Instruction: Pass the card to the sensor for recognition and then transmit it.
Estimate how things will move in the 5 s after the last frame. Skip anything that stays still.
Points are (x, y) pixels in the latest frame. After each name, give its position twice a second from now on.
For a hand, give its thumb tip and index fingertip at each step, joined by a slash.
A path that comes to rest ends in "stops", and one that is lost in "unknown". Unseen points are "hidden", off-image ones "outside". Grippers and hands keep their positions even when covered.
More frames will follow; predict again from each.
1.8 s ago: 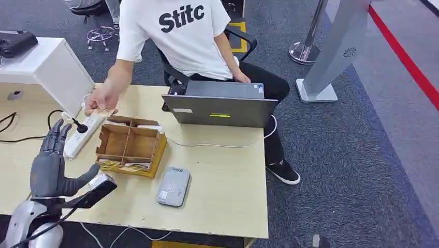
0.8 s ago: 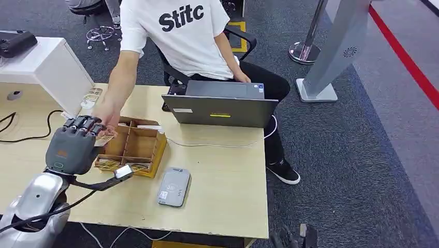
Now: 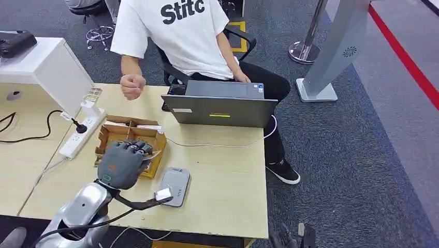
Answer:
yellow patterned card: (149, 156) (167, 177) (167, 183) (158, 171) (149, 160) (135, 144) (126, 140) (119, 136) (139, 120) (154, 110) (154, 112)
left robot hand: (147, 161)/(150, 150) (170, 180)/(174, 170) (167, 186)/(170, 176) (158, 175)/(160, 165) (149, 164)/(150, 154) (134, 148)/(132, 140) (125, 144)/(122, 136) (119, 143)/(117, 132) (124, 153)/(119, 122) (129, 163)/(123, 121) (134, 171)/(135, 130)
human hand on the left: (139, 86)/(141, 90) (156, 97)/(157, 101) (159, 97)/(159, 101) (154, 95)/(154, 99) (149, 93)/(150, 97) (132, 94)/(126, 101) (124, 115)/(125, 119) (116, 130)/(124, 132) (139, 116)/(141, 121) (157, 108)/(154, 115) (155, 112)/(152, 118)

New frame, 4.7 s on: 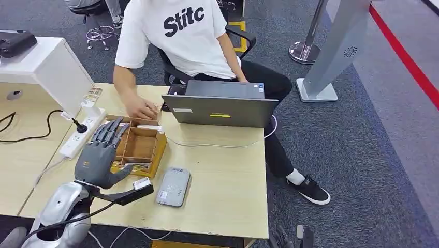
left robot hand: (131, 166)/(128, 125) (136, 175)/(139, 133) (132, 182)/(140, 143) (130, 186)/(141, 149) (131, 187)/(145, 151) (133, 186)/(146, 150) (134, 184)/(147, 150) (135, 176)/(141, 162) (135, 172)/(139, 163) (132, 164)/(135, 155) (123, 151)/(125, 143)
human hand on the left: (157, 109)/(155, 116) (154, 114)/(150, 119) (105, 121)/(93, 127) (107, 97)/(95, 106) (105, 75)/(100, 82) (117, 108)/(123, 112) (119, 116)/(127, 117) (122, 119)/(127, 119) (124, 118)/(125, 121) (120, 112)/(114, 117) (102, 97)/(93, 101)

